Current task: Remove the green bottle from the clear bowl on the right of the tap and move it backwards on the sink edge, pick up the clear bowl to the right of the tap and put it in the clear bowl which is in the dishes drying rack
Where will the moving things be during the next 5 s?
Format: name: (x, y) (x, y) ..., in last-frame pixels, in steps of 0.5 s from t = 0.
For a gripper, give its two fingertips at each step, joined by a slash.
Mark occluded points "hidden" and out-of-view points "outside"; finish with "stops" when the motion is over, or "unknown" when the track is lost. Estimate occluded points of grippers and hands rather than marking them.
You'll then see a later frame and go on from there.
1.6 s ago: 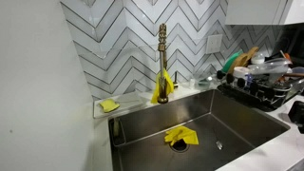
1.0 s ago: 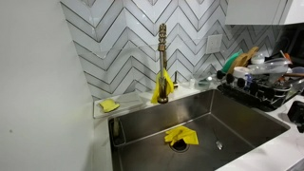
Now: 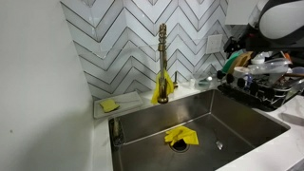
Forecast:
gripper: (250, 57)/(228, 58) (245, 57)/(224, 58) (242, 60)/(222, 60) (233, 68)/(215, 71) (231, 71)/(213, 74) (226, 83)/(210, 87) (218, 79)/(203, 82) (218, 74)/(203, 77) (216, 76)/(202, 77) (213, 77)/(199, 78) (212, 76)/(200, 77)

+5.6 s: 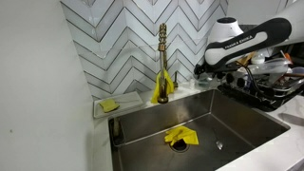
green bottle with white cap: (205, 81) (205, 81) (205, 81) (205, 81) (204, 81) (204, 79) (204, 78) (202, 74) (203, 71) (210, 76) (221, 82)
gripper: (212, 77)/(198, 78) (213, 78)/(199, 81) (211, 78)/(200, 80) (211, 78)/(201, 80) (209, 78)/(203, 80) (209, 78)/(205, 79) (209, 77)/(205, 78) (208, 71)/(204, 72) (207, 66)/(203, 67) (215, 68)/(211, 69) (234, 78)/(228, 79)

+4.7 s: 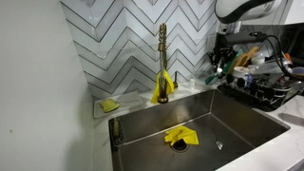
green bottle with white cap: (212, 77) (226, 85) (240, 92) (257, 101) (277, 111) (296, 120) (302, 131) stops
gripper: (220, 71)/(215, 71) (239, 79)/(234, 80) (243, 81)/(237, 82) (285, 85)/(279, 88) outside outside outside outside outside (294, 61)/(280, 72) (296, 63)/(281, 74)

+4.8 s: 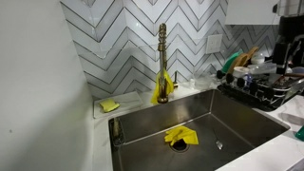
clear plastic bowl: (203, 82) (203, 82) (203, 82) (203, 82) (203, 82) (203, 82) (203, 82) (203, 79) (205, 72) (207, 66) (214, 57)
gripper: (296, 63)/(282, 74) (271, 50)/(261, 61) (226, 54)/(223, 62) (213, 62)/(212, 70) (213, 69)/(213, 77) (206, 74)/(207, 82) (203, 80)/(203, 85) (203, 80)/(203, 81) (202, 72)/(202, 73) (206, 67)/(206, 67) (213, 59)/(213, 60)

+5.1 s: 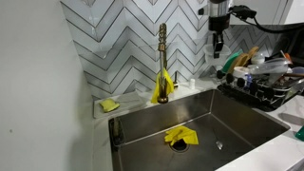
clear plastic bowl: (217, 54) (222, 53) (239, 49) (257, 45) (264, 46) (267, 49) (268, 54) (270, 56) (267, 57) (264, 58) (262, 59)
gripper: (216, 57)/(217, 58) (220, 56)/(221, 57) (238, 47)/(238, 48) (250, 43)/(249, 43) (251, 44)/(250, 45) (255, 49)/(254, 49) (256, 52)/(255, 53) (258, 55)/(257, 56) (265, 55)/(258, 56) (279, 43)/(261, 47) (292, 30)/(265, 31)

